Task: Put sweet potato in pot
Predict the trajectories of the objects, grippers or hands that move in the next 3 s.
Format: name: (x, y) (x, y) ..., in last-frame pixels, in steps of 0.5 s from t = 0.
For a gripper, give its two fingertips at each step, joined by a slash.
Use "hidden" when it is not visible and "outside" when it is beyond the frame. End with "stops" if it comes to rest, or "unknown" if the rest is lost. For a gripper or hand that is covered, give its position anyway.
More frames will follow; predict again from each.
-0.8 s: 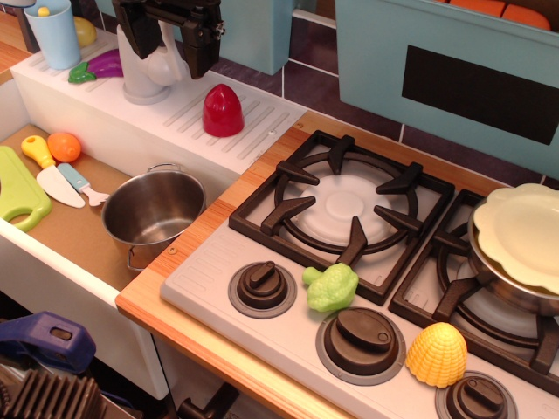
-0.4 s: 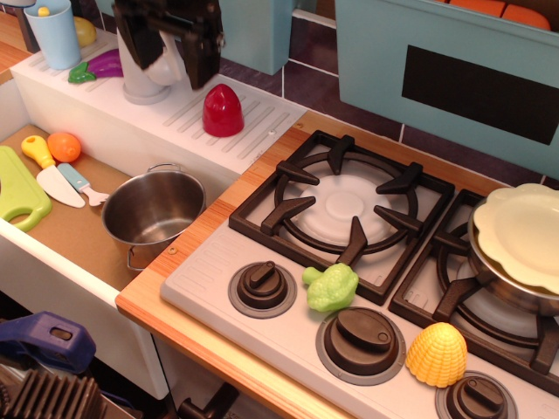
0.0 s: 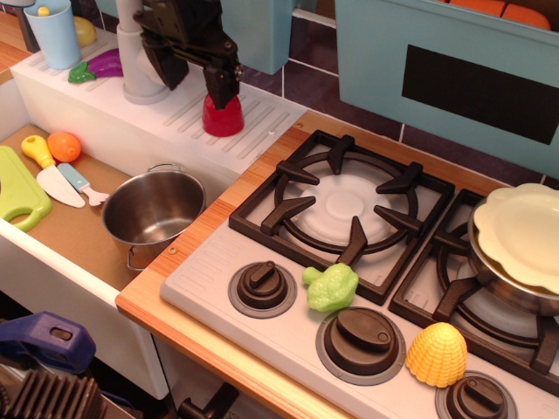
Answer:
red sweet potato piece: (223, 112) (223, 112) (224, 112) (239, 118) (226, 118) (165, 114) (145, 130)
black robot gripper: (171, 89)/(219, 109) (183, 94)/(229, 112) (196, 109)/(240, 125) (217, 127)/(259, 141) (202, 127)/(246, 144) (139, 123)/(187, 141) (120, 140)/(168, 157)

